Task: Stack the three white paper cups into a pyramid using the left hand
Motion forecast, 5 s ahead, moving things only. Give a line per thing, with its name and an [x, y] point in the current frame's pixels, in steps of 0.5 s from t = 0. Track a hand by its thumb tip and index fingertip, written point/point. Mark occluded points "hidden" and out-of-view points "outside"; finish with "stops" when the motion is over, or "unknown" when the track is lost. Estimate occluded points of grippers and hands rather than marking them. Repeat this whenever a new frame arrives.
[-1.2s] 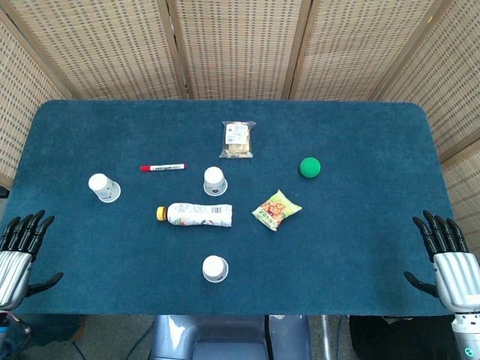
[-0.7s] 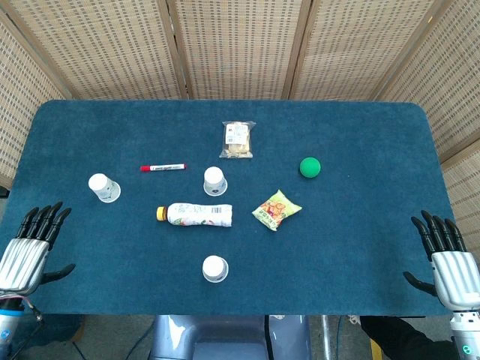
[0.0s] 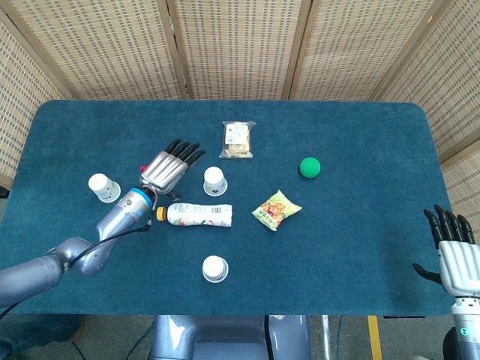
white paper cup: [215, 182] [215, 182] [216, 176] [183, 186] [156, 224] [166, 257] [178, 265] [184, 266] stops
left robot hand: [180, 196]/[205, 151] [198, 195]/[221, 158] [205, 186]/[220, 157] [172, 196]/[187, 166] [144, 234]/[161, 206] [155, 264]/[175, 239] [154, 257]/[177, 224] [138, 233]/[161, 187] [93, 205]/[103, 157] [96, 200]/[105, 167] [102, 198]/[108, 173]
right robot hand: [413, 265]/[425, 210] [418, 263]/[430, 209] [420, 263]/[433, 209] [415, 266]/[426, 211] [409, 268]/[418, 214] [410, 268]/[420, 214] [411, 269]/[421, 214] [409, 270]/[418, 214] [405, 271]/[412, 216] [407, 269]/[416, 215] [408, 268]/[417, 214]

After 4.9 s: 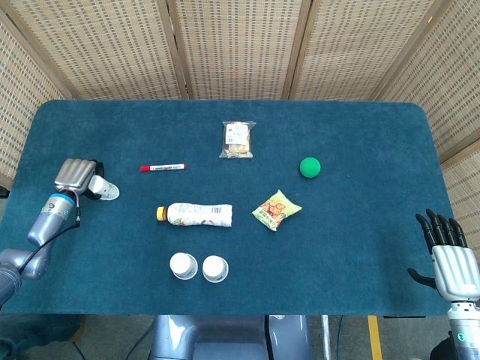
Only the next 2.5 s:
white paper cup: [103, 188] [123, 187] [164, 236] [187, 269] [193, 267] [197, 264]
left robot hand: [98, 198]/[103, 173] [117, 198]/[124, 172] [153, 247]/[171, 219] [176, 277]/[200, 255] [182, 274]/[210, 250] [183, 272]/[224, 241]

